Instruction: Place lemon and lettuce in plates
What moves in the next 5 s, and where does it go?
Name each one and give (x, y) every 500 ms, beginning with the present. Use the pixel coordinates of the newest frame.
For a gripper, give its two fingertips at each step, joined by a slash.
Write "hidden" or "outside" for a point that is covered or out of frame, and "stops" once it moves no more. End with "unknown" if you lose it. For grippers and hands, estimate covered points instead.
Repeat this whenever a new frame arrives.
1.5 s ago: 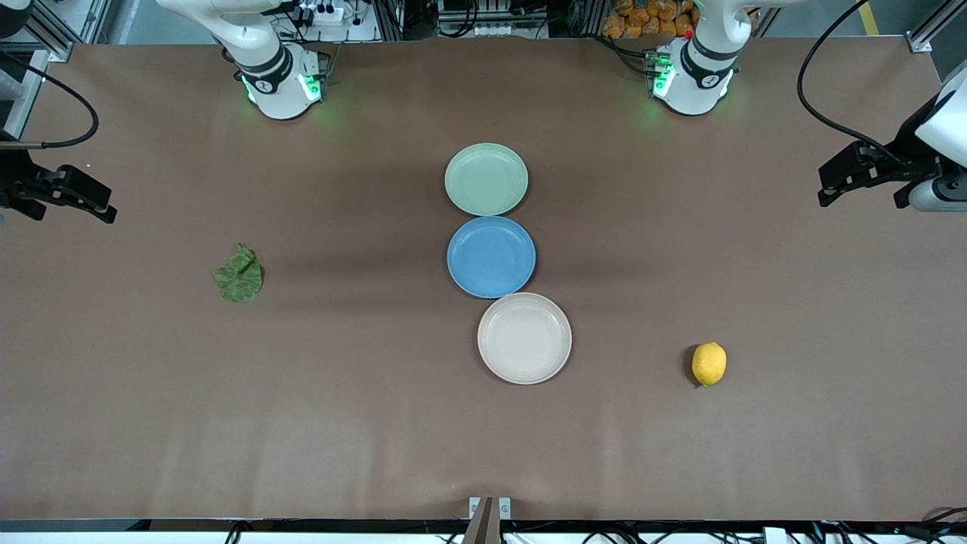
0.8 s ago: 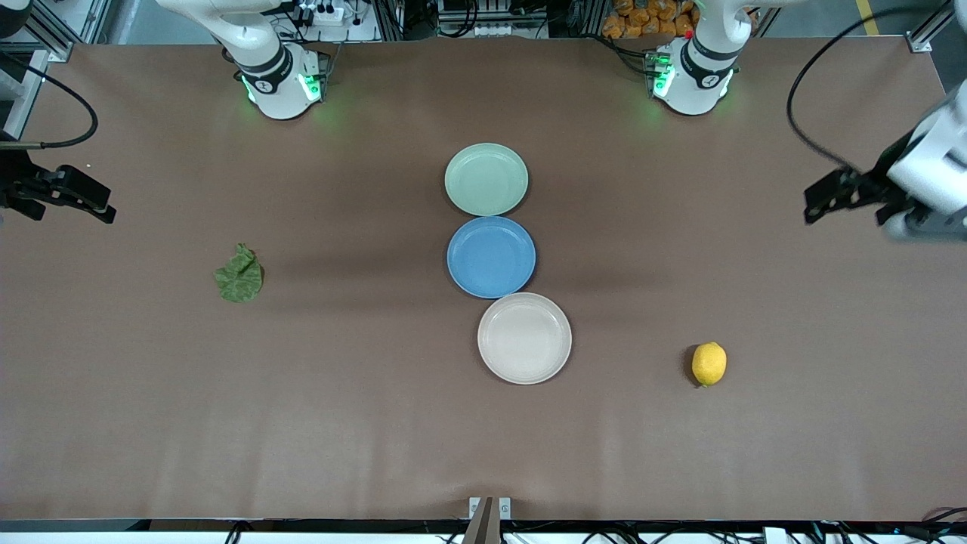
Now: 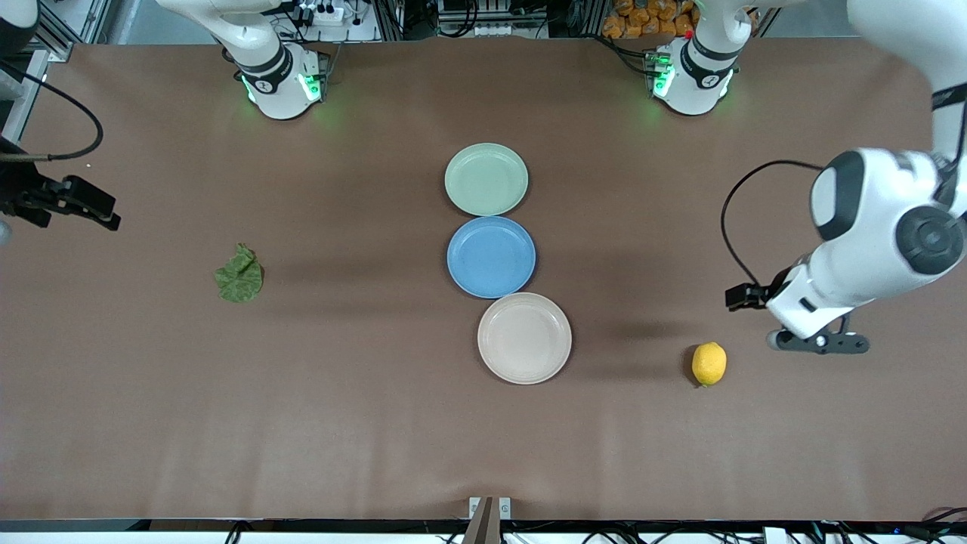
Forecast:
yellow lemon: (709, 363) (709, 363) (709, 363) (708, 364) (702, 370) (648, 373) (579, 354) (532, 322) hidden (533, 323) (533, 323)
green lettuce leaf: (239, 275) (239, 275) (239, 275) (239, 275) (239, 275) (239, 275) (239, 275) (239, 275) (236, 278) (240, 276) (263, 272)
robot's left gripper: (732, 307)/(783, 310) (708, 336)/(754, 340) (692, 356)/(735, 360) (688, 361)/(721, 364) (687, 367)/(715, 371) (629, 367)/(659, 372) (563, 351)/(593, 353) (515, 323)/(543, 322) (511, 325)/(548, 324) (539, 342)/(586, 340) (608, 324)/(663, 323)
robot's right gripper: (53, 223)/(116, 225) (72, 243)/(132, 245) (112, 263)/(167, 265) (169, 276)/(215, 278) (197, 265)/(238, 267) (211, 260)/(250, 263) (222, 268)/(258, 271) (227, 270)/(262, 273) (236, 274)/(246, 275) (238, 272)/(240, 272) (261, 264)/(263, 264)

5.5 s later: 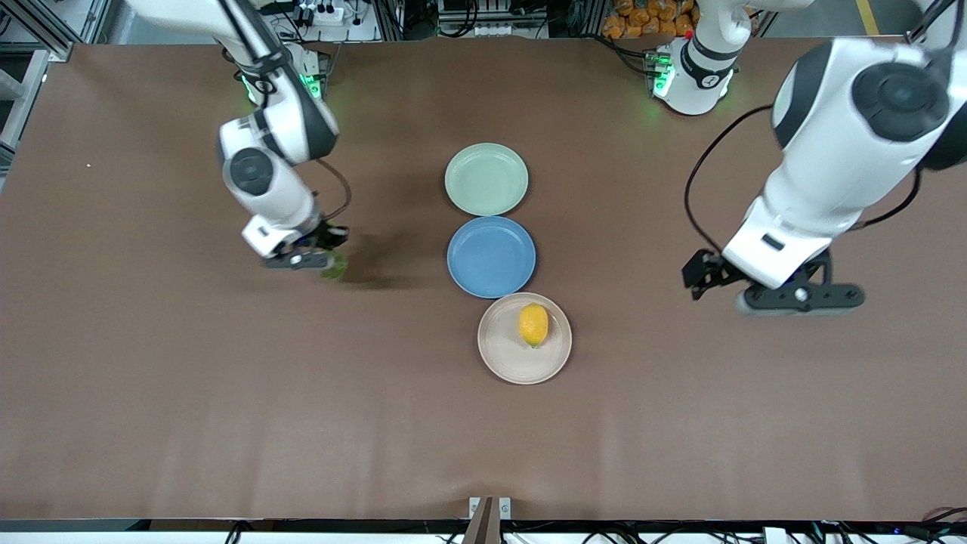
green lettuce leaf: (331, 257) (407, 209) (462, 173) (482, 178) (482, 185) stops
robot's left gripper: (695, 296)/(756, 295) (760, 264)/(827, 263) (783, 236)/(848, 233) (803, 217)/(867, 216) (812, 214)/(875, 213) stops
robot's right gripper: (326, 248)/(328, 248) (410, 201)/(412, 201) (456, 161)/(458, 160) (476, 165)/(480, 165) (462, 165)/(494, 165) (423, 182)/(463, 184) (351, 216)/(394, 218) (277, 244)/(322, 246) (197, 262)/(243, 266) (161, 265)/(211, 270) (85, 249)/(144, 252)

